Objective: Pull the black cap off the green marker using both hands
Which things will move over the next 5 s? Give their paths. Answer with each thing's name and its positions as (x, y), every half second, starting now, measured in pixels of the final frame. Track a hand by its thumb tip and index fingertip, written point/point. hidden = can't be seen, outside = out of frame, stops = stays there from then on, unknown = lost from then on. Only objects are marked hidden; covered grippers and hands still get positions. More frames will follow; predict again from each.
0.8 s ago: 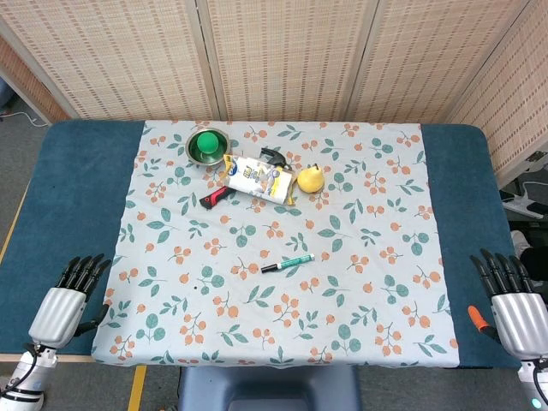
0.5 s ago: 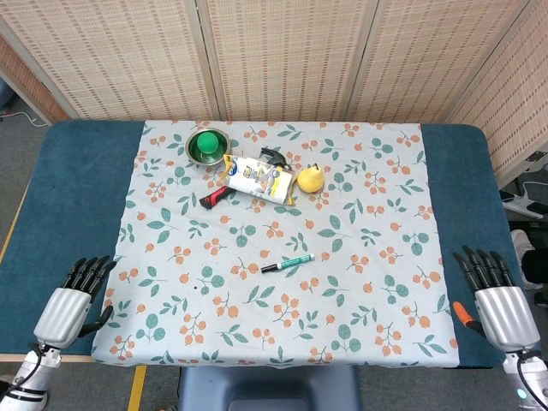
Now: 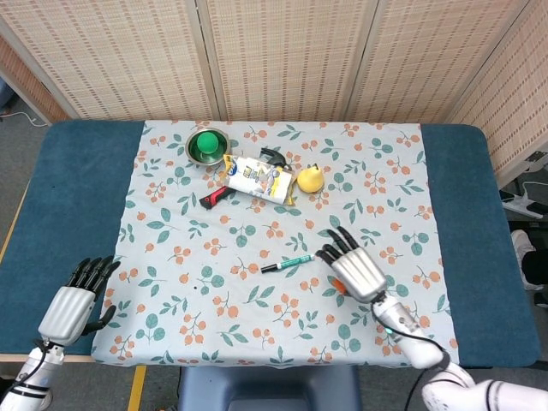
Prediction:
green marker: (292, 262) (292, 262) (293, 264) (292, 265) (288, 265) (281, 257) (274, 257) (270, 255) (268, 256) stops
black marker cap: (270, 268) (270, 268) (271, 269) (270, 268) (265, 266) (257, 259) (250, 258) (246, 257) (244, 258) stops
left robot hand: (114, 307)/(119, 262) (111, 307)/(116, 262) (110, 307)/(115, 262) (110, 307)/(115, 262) (112, 305)/(118, 262) (161, 295)/(171, 266) (208, 276)/(216, 253) (229, 269)/(235, 252) (235, 266)/(241, 252) (239, 264)/(242, 251) (241, 265)/(244, 255)
right robot hand: (334, 281)/(317, 253) (308, 271)/(295, 251) (298, 269)/(288, 251) (296, 269)/(288, 252) (291, 269)/(284, 253) (286, 262)/(279, 245) (281, 262)/(273, 245) (277, 260)/(270, 244) (275, 261)/(268, 245) stops

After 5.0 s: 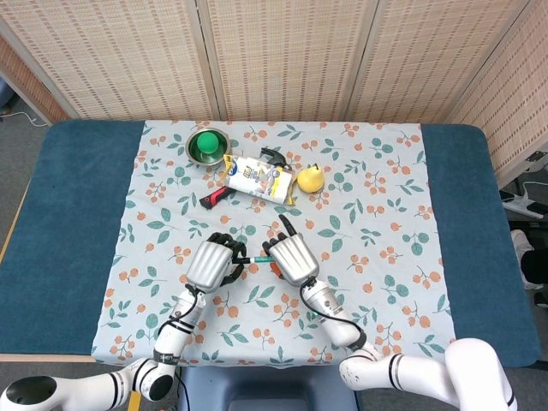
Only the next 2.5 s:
green marker: (265, 259) (265, 259) (268, 257) (276, 255) (285, 259) (287, 259)
black marker cap: (241, 260) (241, 259) (241, 258) (237, 254) (228, 260) (255, 262)
left robot hand: (241, 265)/(244, 255) (241, 264)/(243, 255) (241, 262)/(242, 253) (237, 259)/(237, 250) (228, 265)/(228, 256) (223, 269)/(231, 229)
right robot hand: (271, 264)/(265, 247) (271, 263)/(265, 247) (272, 262)/(267, 245) (279, 260)/(275, 243) (291, 264)/(285, 247) (298, 271)/(279, 236)

